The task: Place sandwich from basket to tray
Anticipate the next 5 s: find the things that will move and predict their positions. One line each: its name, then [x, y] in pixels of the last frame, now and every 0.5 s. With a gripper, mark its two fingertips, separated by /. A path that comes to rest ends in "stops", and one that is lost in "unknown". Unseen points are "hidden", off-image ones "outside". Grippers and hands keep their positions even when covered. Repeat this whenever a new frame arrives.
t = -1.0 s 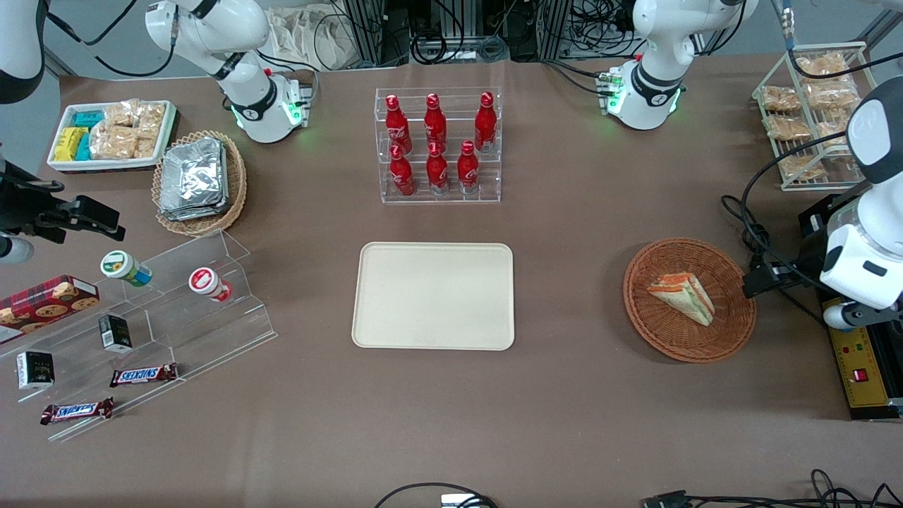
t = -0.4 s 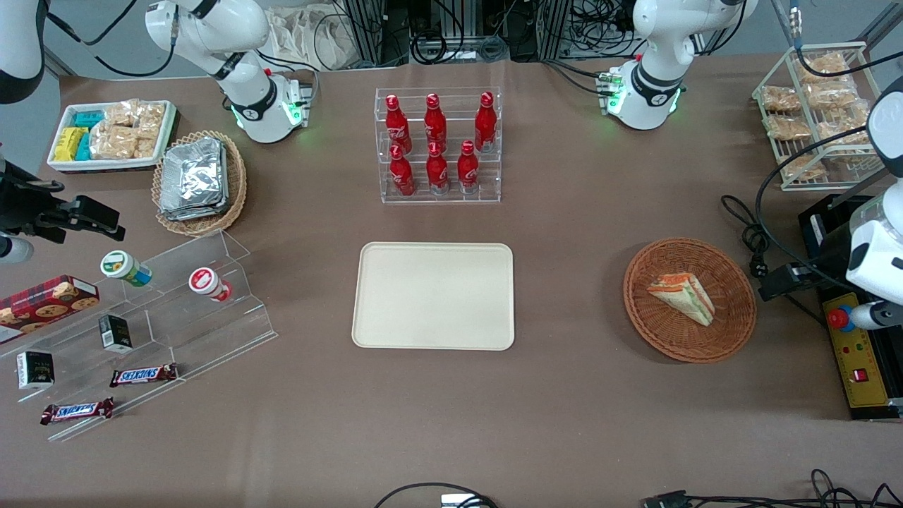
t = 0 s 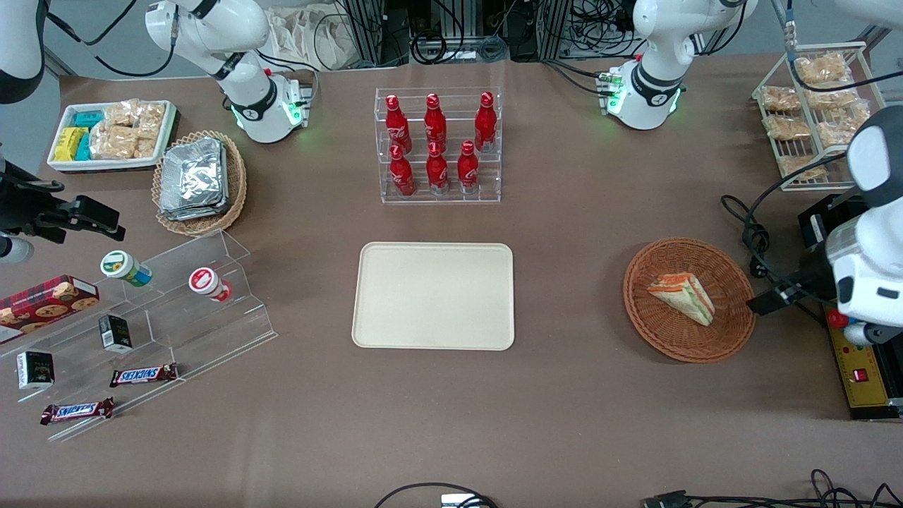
triangular sandwich: [683, 296] [683, 296] [683, 296] [683, 296] [683, 296] [683, 296] [683, 294] [693, 286] [702, 280] [669, 284] [593, 273]
gripper: [754, 306]/[795, 281] [707, 321]/[726, 284] [683, 302]/[702, 268] [699, 299]/[717, 265] [696, 305]/[713, 272] [691, 308]/[709, 275] [682, 305]/[700, 275] [695, 291]/[702, 281] [710, 283]/[715, 277] [680, 288]/[685, 282] [596, 280]/[602, 276]

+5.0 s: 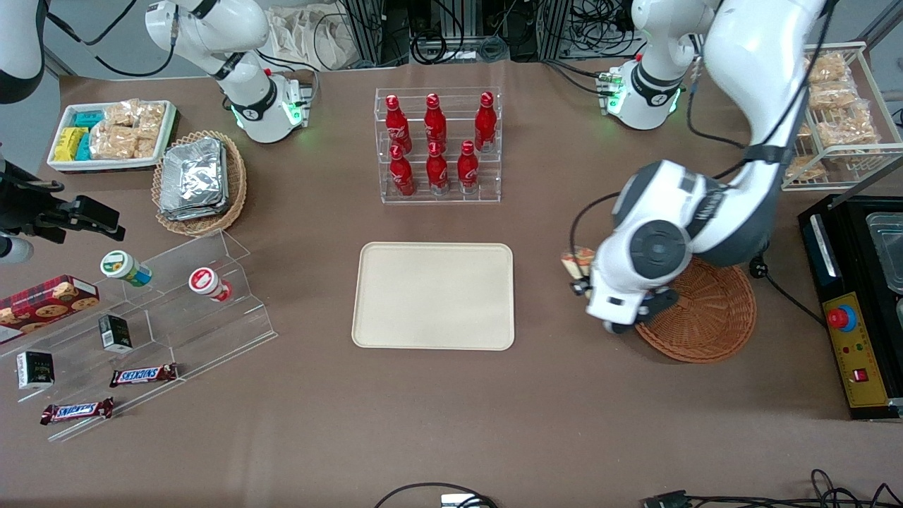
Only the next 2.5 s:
triangular sandwich: [588, 272] hidden hidden [477, 294] stops
gripper: [592, 280]/[598, 276] [512, 287]/[518, 285] [494, 295]/[500, 296] [474, 288]/[493, 290] [485, 294]/[527, 296] [539, 264]/[584, 262]

